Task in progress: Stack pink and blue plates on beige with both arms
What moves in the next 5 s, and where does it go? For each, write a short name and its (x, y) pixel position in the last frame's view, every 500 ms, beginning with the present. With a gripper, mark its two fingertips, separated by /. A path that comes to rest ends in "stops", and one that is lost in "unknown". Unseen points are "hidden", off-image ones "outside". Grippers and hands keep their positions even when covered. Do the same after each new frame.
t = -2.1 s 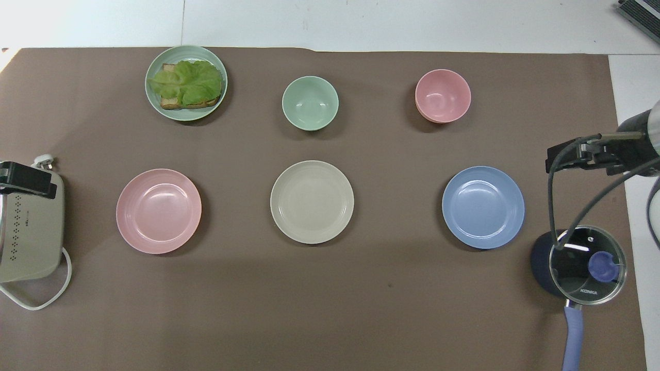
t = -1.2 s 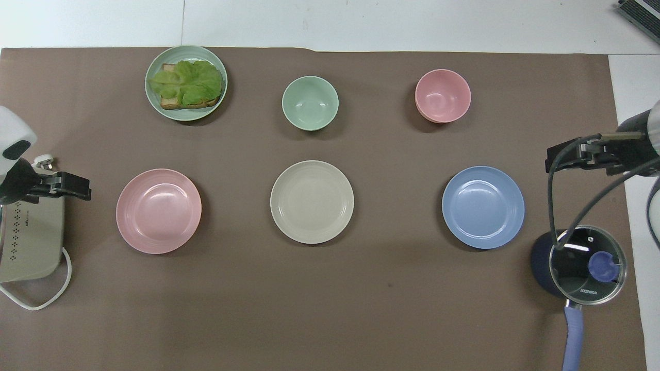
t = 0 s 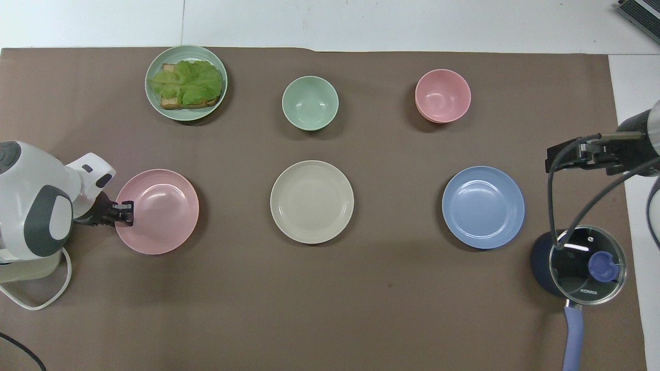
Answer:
pink plate: (157, 211) (159, 211) (176, 208) (239, 204) (308, 206) stops
blue plate: (483, 207) (483, 207) (483, 207) (483, 207) (483, 207) (483, 207) (483, 207) (483, 207) (483, 207) (478, 206) (465, 201)
robot's left gripper: (129, 219)/(114, 222) (118, 219)/(115, 220) (122, 216)/(120, 216) (211, 209)/(209, 209) (272, 216)/(269, 217) (261, 200)/(234, 209) (137, 156)/(93, 159) (76, 151)/(19, 151) (71, 154)/(14, 155) stops
robot's right gripper: (606, 166)/(549, 165) (605, 166)/(549, 165) (605, 166)/(548, 165) (605, 166)/(548, 165) (605, 166)/(548, 165) (594, 151)/(540, 149) (570, 154)/(524, 156) (535, 165)/(497, 169) (534, 182)/(505, 189) (516, 189)/(506, 192) (501, 193)/(500, 193)

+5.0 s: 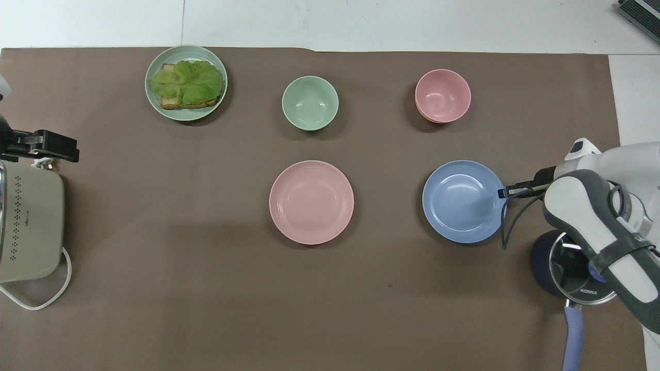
blue plate: (464, 201) (423, 198) (367, 195) (329, 198) (318, 201) (312, 205) stops
robot's right gripper: (501, 192)/(500, 193) (484, 183)/(482, 183) (414, 188)/(412, 188) (376, 192)/(374, 192) (361, 196)/(360, 196) (355, 200)/(354, 200) (362, 195)/(345, 196) (393, 166)/(357, 168) (490, 155)/(447, 155) (572, 170)/(518, 171) (594, 172)/(537, 171)

